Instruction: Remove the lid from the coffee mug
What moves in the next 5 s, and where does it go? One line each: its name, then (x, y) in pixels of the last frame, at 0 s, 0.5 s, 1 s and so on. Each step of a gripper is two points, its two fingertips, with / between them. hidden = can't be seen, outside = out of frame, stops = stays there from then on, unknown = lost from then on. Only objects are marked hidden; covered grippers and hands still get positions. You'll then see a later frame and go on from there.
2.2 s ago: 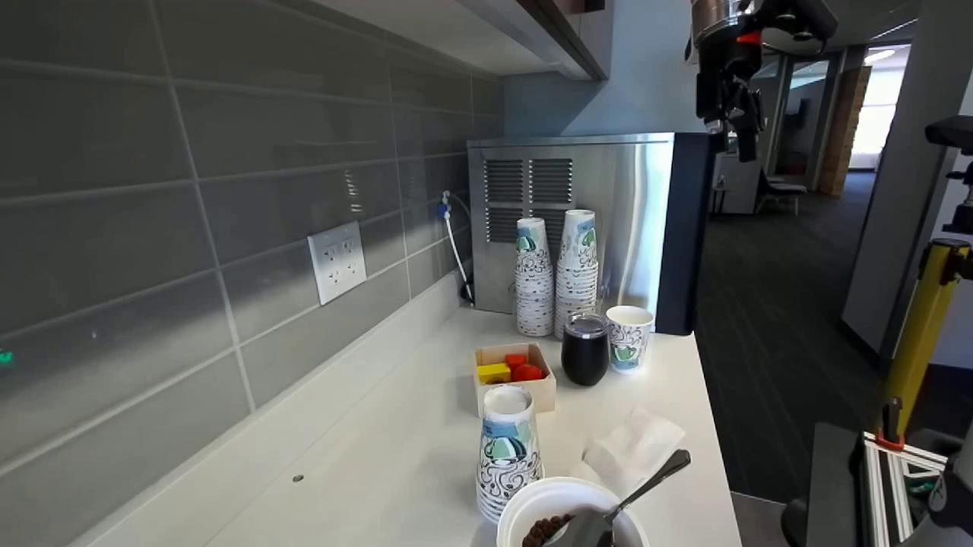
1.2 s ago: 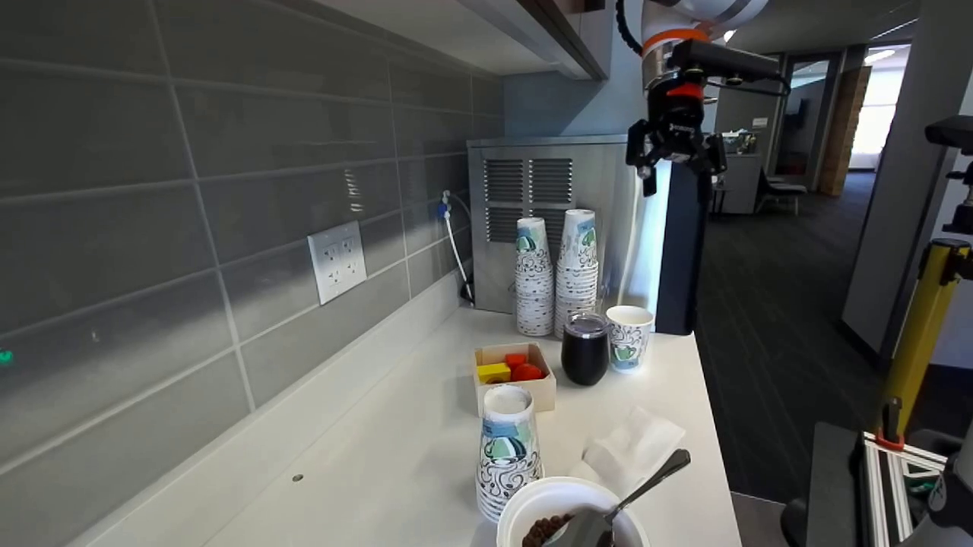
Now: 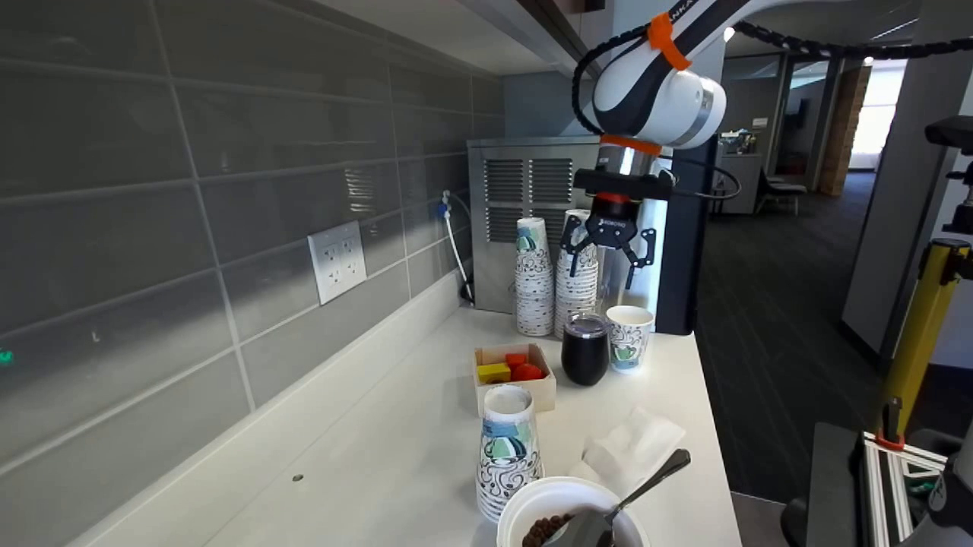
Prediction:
gripper: (627, 288)/(576, 279) (618, 303)/(569, 294) (619, 314)/(573, 305) (616, 320)/(571, 310) (611, 322)/(567, 312) (608, 323)/(565, 314) (611, 326)/(569, 319) (609, 318)/(567, 310) (608, 319)/(566, 311) (611, 323)/(568, 315) (612, 326)/(569, 319)

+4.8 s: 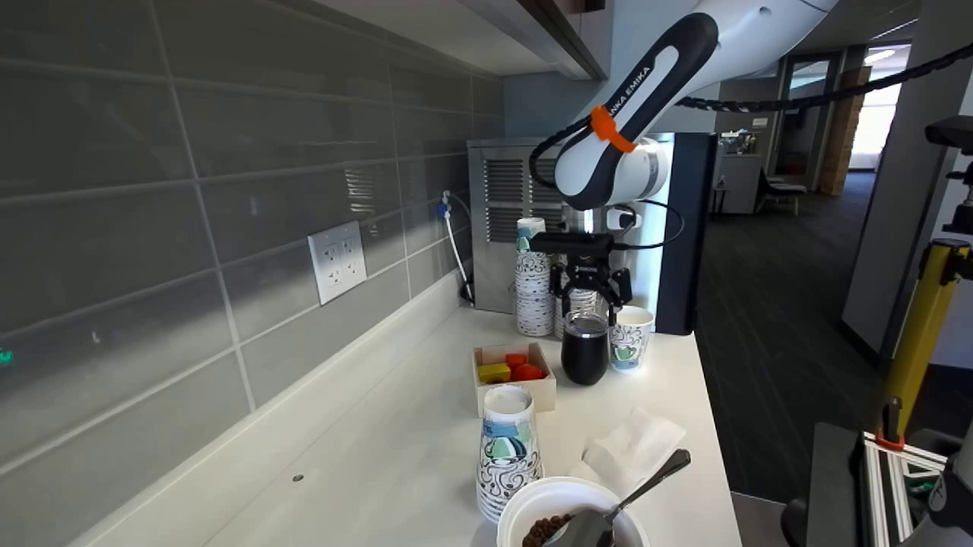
clear plastic lid: (585, 324) (585, 324) (585, 324) (585, 324) (587, 324) (589, 324) (589, 322) (586, 308) (578, 302) (578, 322) (588, 351)
gripper: (612, 324)/(569, 317) (610, 328)/(567, 321) (610, 329)/(567, 322) (609, 328)/(567, 318) (613, 330)/(571, 317) (613, 333)/(572, 318) (610, 333)/(573, 319) (608, 321)/(571, 307) (601, 308)/(561, 293) (595, 329)/(550, 312) (613, 362)/(567, 344)

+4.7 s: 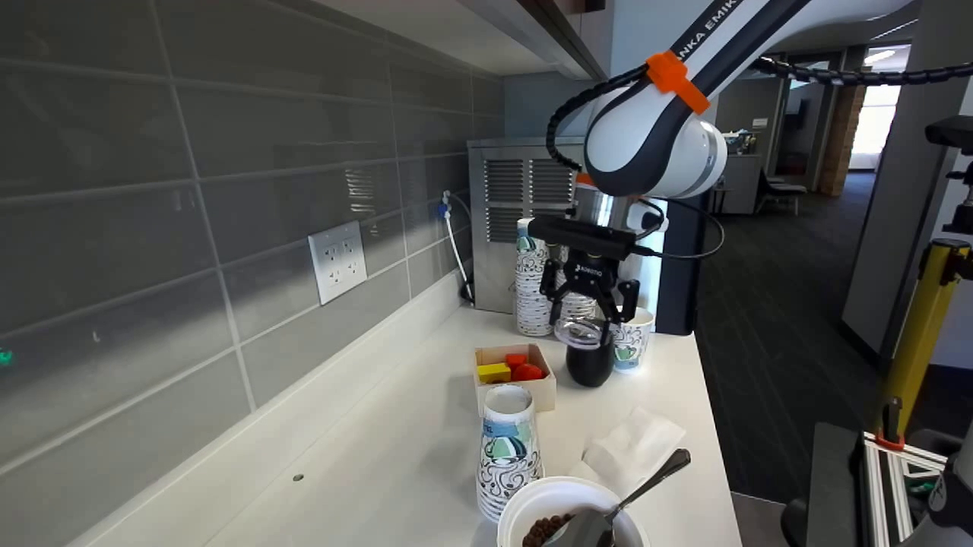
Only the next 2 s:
clear plastic lid: (579, 331) (590, 359) (586, 375) (579, 385) (579, 394)
gripper: (602, 342)/(556, 325) (614, 369)/(568, 351) (610, 385)/(566, 368) (601, 395)/(561, 378) (597, 395)/(555, 378)

